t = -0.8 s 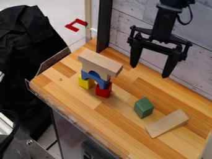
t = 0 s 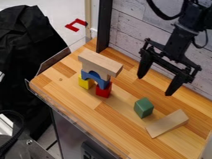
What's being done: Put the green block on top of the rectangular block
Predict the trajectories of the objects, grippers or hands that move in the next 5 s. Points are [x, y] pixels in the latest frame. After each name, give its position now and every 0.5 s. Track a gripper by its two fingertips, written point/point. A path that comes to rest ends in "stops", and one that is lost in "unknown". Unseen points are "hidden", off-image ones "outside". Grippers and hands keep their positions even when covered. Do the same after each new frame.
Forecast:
green cube block: [144, 108] [144, 108] [144, 108] [144, 108] [144, 108] [144, 108] [144, 108] [144, 108] [147, 103] [159, 84] [143, 47]
black robot gripper: [140, 78]/[167, 95] [139, 87]/[164, 105] [129, 92]/[152, 110] [126, 98]/[147, 114] [126, 99]/[147, 114] [128, 98]/[148, 113] [132, 100]/[151, 115] [132, 105]/[148, 117] [135, 104]/[150, 114] [147, 86]/[162, 96] [131, 51]/[147, 58]

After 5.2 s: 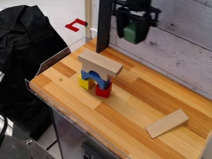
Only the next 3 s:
green cube block: [133, 33] [113, 35] [106, 49] [102, 50] [99, 51] [100, 52] [100, 52]
black robot gripper: [121, 38]/[137, 43] [102, 39]/[118, 45] [94, 53]/[111, 58] [90, 55]/[107, 60] [87, 55]/[104, 60] [87, 42]/[110, 48] [87, 34]/[113, 40]

